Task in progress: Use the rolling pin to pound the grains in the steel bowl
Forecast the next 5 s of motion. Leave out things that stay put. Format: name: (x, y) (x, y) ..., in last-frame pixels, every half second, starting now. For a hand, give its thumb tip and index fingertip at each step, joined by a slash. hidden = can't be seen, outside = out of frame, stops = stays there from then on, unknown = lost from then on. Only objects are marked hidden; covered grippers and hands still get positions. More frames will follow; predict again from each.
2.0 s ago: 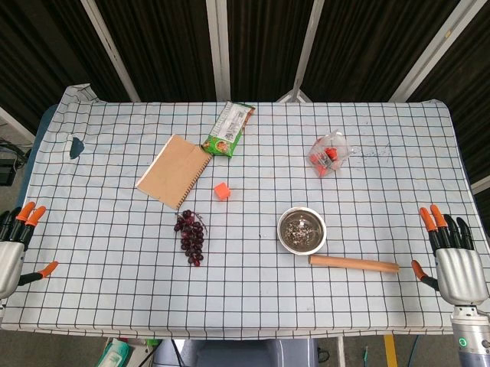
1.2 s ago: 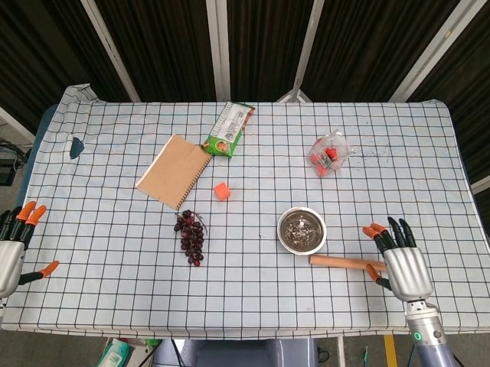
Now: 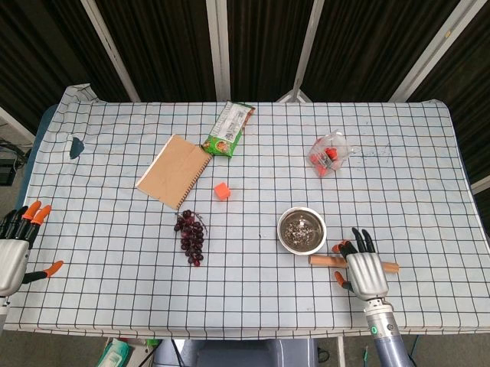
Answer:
wooden rolling pin: (354, 264) (354, 264) (354, 264) (356, 268) (361, 268) (363, 250) (361, 220) (354, 199) (349, 191) (341, 189) (337, 195)
right robot hand: (336, 272)/(333, 249) (332, 271)/(330, 254) (332, 271)/(330, 255) (332, 270)/(331, 259) (337, 267)/(339, 256) (342, 249)/(344, 237) (346, 217)/(349, 203) (350, 195)/(361, 183) (349, 185)/(363, 174) (345, 182)/(359, 174) (341, 189)/(356, 180)

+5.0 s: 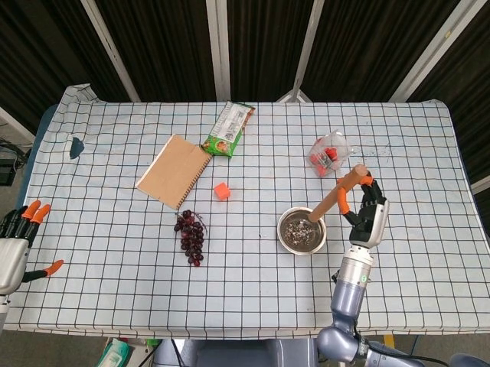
wooden rolling pin: (337, 194) (335, 200) (332, 204) (327, 208) (323, 212) (320, 214) (319, 217) (319, 212) (317, 210) (316, 213) (316, 215)
right robot hand: (341, 189)/(356, 180) (340, 195)/(355, 188) (336, 200)/(351, 192) (330, 204)/(345, 196) (324, 207)/(339, 199) (321, 211)/(336, 202) (321, 213)/(335, 204) (320, 208)/(336, 199) (317, 206)/(332, 198) (315, 209)/(330, 200) (315, 211)/(331, 203)

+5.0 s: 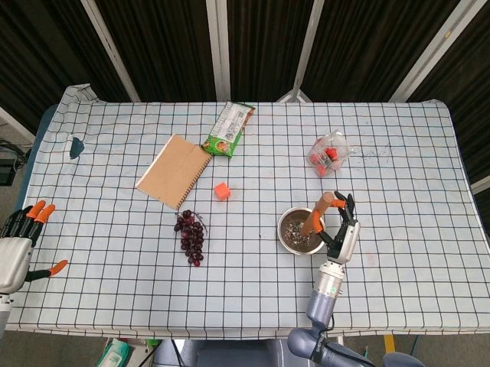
wooden rolling pin: (316, 215) (311, 212) (309, 217) (309, 218) (309, 211) (335, 199) (378, 216) (381, 245) (380, 258) stops
right robot hand: (315, 211)/(331, 203) (311, 209)/(325, 199) (309, 213)/(322, 204) (308, 214)/(321, 205) (308, 208)/(322, 197) (331, 196)/(342, 183) (360, 216)/(361, 202) (358, 251)/(356, 237) (355, 265)/(352, 252) (355, 265)/(353, 252) (359, 265)/(356, 252)

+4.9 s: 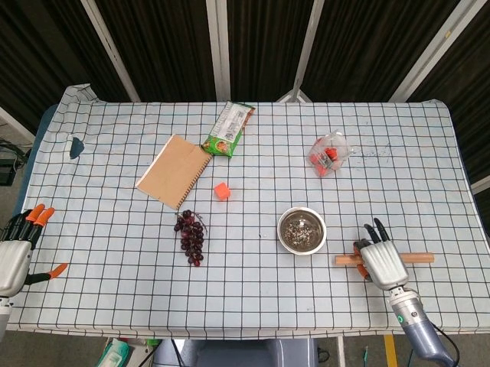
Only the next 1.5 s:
left robot hand: (66, 265)/(54, 209) (66, 265)/(53, 209) (64, 265)/(51, 209) (54, 274)/(40, 218)
right robot hand: (358, 265)/(356, 253) (364, 266)/(358, 248) (368, 258)/(356, 223) (413, 255)/(417, 201)

